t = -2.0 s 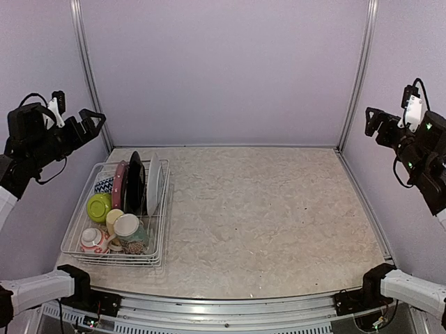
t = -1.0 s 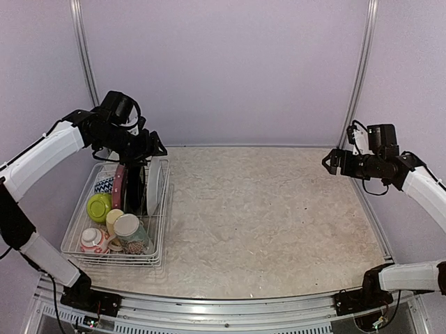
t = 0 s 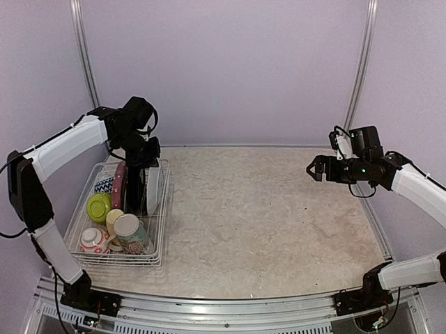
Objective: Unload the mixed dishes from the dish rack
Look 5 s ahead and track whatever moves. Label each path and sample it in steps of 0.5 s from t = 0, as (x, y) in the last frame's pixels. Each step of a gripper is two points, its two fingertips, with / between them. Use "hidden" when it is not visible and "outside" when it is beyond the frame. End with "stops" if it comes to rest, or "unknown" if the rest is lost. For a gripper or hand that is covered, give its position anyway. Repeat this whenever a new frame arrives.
red and teal floral plate: (155, 184) (155, 184) (154, 184) (150, 179) (146, 175) (161, 160) (195, 151) (236, 157) (261, 164) (260, 173) (275, 184)
robot's left gripper: (155, 167)/(158, 166) (157, 166)/(158, 166) (155, 165)/(157, 165) (150, 156)/(151, 156) (145, 150)/(147, 150) (154, 139)/(155, 138) (200, 136)/(201, 136) (244, 171)/(245, 172) (265, 182)/(266, 183) (263, 189)/(265, 199) (232, 156)/(253, 185)
robot's right gripper: (307, 170)/(330, 173) (308, 169)/(332, 173) (309, 168)/(332, 172) (307, 165)/(331, 170) (293, 170)/(316, 174) (288, 169)/(311, 172) (282, 154)/(304, 162) (283, 135)/(299, 151) (274, 157)/(285, 168) (278, 175)/(278, 176) (296, 186)/(296, 187)

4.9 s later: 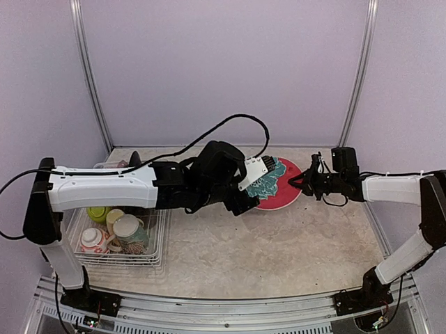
red and teal floral plate: (270, 183) (299, 190) (315, 194) (316, 200) (315, 205) stops
robot's left gripper: (241, 168)/(257, 197) (215, 140)/(240, 155) (209, 146)/(231, 151) (200, 146)/(224, 148) (170, 143)/(195, 139) (120, 149)/(142, 138) (125, 165)/(138, 158) (131, 169)/(137, 166) (137, 177)/(141, 175) (139, 174)/(142, 174) (136, 171)/(138, 170)
robot's right gripper: (290, 181)/(291, 182) (319, 193)/(319, 194) (337, 195)/(337, 196) (334, 205)/(334, 206) (335, 204)/(343, 214) (341, 187)/(356, 199) (325, 185)/(341, 194) stops

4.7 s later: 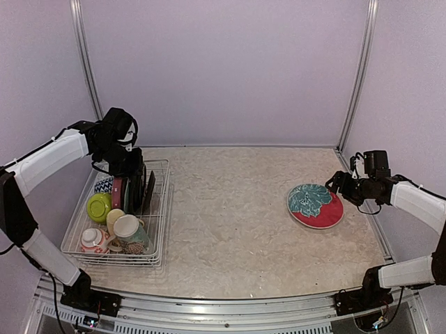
black striped-rim plate: (138, 183) (135, 181) (133, 179) (130, 173) (137, 156) (178, 146) (222, 154) (248, 168) (245, 174) (247, 180) (246, 183)
robot's left gripper: (139, 174)/(142, 173) (134, 171)/(136, 171) (129, 162)/(130, 162) (129, 152)/(130, 151) (128, 141)/(129, 140) (172, 125)/(173, 125) (243, 184)/(244, 185) (257, 185)/(258, 186) (256, 188)/(257, 189) (259, 196)/(259, 197) (255, 197)/(257, 204)
robot's right gripper: (326, 184)/(342, 194) (326, 183)/(342, 192) (326, 183)/(342, 192) (326, 184)/(342, 193) (324, 183)/(340, 192) (317, 181)/(334, 190) (299, 166)/(312, 178) (276, 168)/(286, 182) (285, 157)/(296, 172) (269, 169)/(275, 178) (268, 180)/(268, 181)

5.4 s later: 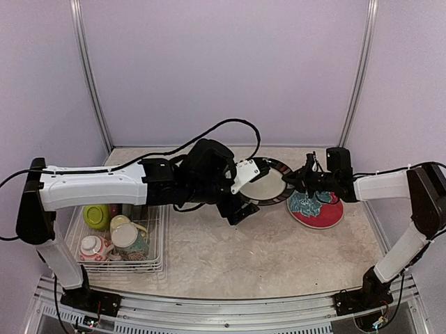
black striped-rim plate: (263, 182) (321, 184) (319, 201) (318, 204) stops
pink polka-dot plate: (117, 193) (117, 193) (117, 193) (117, 193) (117, 193) (117, 193) (117, 193) (115, 193) (114, 192) (112, 191) (107, 184)
robot's left gripper: (241, 180)/(257, 210) (203, 135)/(221, 143) (165, 137)/(182, 129) (154, 141)/(173, 133) (124, 144)/(146, 135) (98, 172)/(119, 158) (110, 181)/(121, 174) (114, 179)/(120, 176) (117, 177)/(121, 176) (113, 175)/(117, 173) (107, 163)/(112, 161)
robot's right gripper: (284, 178)/(284, 178) (343, 185)/(343, 186) (341, 199)/(341, 200) (337, 201)/(339, 205) (337, 197)/(345, 210) (343, 194)/(356, 207) (343, 194)/(357, 206) (341, 191)/(356, 202) (341, 190)/(355, 201) stops

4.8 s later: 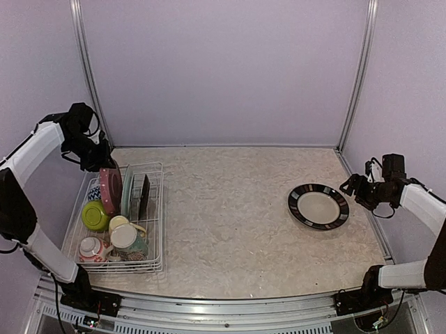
pink polka-dot plate: (111, 187) (98, 175) (114, 143) (191, 154) (242, 167) (258, 177) (261, 179) (293, 169) (326, 189) (325, 200) (324, 200)
robot's left gripper: (110, 169)/(114, 167) (98, 156)/(102, 153) (109, 129)/(114, 128) (206, 141)/(211, 145) (248, 181)/(251, 187) (265, 191)/(265, 197) (267, 192)/(268, 200) (236, 155)/(253, 190) (173, 103)/(185, 108) (165, 128)/(177, 120) (162, 134)/(175, 123)
robot's right gripper: (341, 187)/(355, 198) (339, 188)/(354, 198) (336, 186)/(350, 196) (318, 179)/(332, 191) (295, 161)/(308, 175) (274, 167)/(284, 180) (276, 179)/(277, 184) (301, 169)/(302, 174) (345, 191)/(346, 195) (337, 202)/(338, 206) (338, 194)/(344, 202)

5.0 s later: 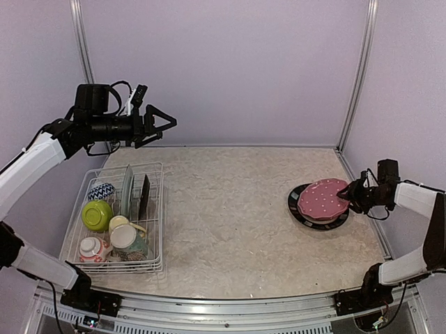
robot's left gripper: (162, 134)/(175, 123) (152, 137)/(169, 125) (136, 146)/(153, 136) (126, 154)/(143, 144) (114, 166)/(134, 156) (115, 168)/(135, 158) (109, 177)/(131, 166) (113, 186)/(130, 178) (125, 187)/(134, 185) (126, 184)/(129, 183) (123, 174)/(126, 173)
robot's right gripper: (338, 194)/(344, 202) (340, 198)/(356, 211) (338, 209)/(348, 218) (333, 204)/(346, 216) (338, 207)/(348, 215) (334, 207)/(345, 216) (334, 208)/(342, 214) (335, 201)/(353, 213) (337, 198)/(357, 211) (337, 200)/(357, 212) (338, 195)/(358, 208)

